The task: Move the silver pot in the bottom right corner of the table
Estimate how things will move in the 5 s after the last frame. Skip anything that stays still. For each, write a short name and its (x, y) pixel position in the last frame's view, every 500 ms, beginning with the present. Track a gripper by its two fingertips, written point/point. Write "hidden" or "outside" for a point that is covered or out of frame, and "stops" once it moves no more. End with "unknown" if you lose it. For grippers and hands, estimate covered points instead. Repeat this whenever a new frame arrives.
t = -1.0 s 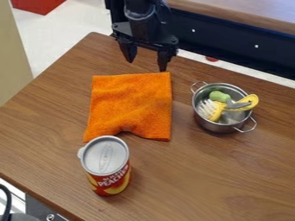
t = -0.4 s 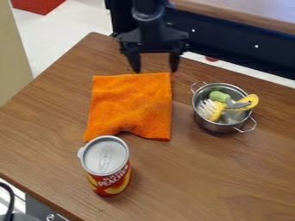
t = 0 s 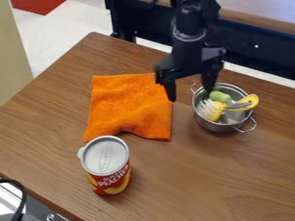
silver pot: (223, 108) (223, 108) (223, 108) (223, 108) (224, 109) (224, 110) (224, 111) (225, 112) (225, 113) (237, 130) (228, 163)
yellow dish brush: (226, 107) (226, 107) (226, 107) (226, 107) (228, 111) (228, 111) (229, 111) (229, 112) (230, 114) (240, 134) (229, 169)
green-handled grey spatula: (229, 100) (229, 100) (229, 100) (229, 100) (230, 104) (232, 105) (233, 106) (233, 109) (233, 113) (245, 133) (235, 168)
black robot gripper: (173, 102)/(208, 92) (181, 114)/(211, 100) (193, 127)/(217, 107) (197, 135)/(218, 114) (197, 142)/(216, 120) (199, 142)/(213, 126) (203, 137)/(210, 129) (203, 132)/(209, 126) (201, 127)/(208, 122) (206, 143)/(214, 139) (192, 172)/(200, 170)

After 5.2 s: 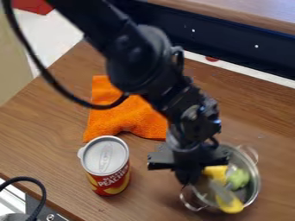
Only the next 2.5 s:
silver pot: (223, 178) (214, 184) (207, 178) (203, 175) stops
yellow dish brush: (222, 185) (210, 191) (203, 183) (199, 179) stops
green-handled grey spatula: (230, 184) (219, 193) (211, 185) (206, 181) stops
black robot gripper: (184, 185)/(193, 184) (173, 190)/(183, 189) (165, 181)/(179, 181) (157, 171)/(179, 171) (145, 149)/(189, 148) (164, 119)/(206, 119)

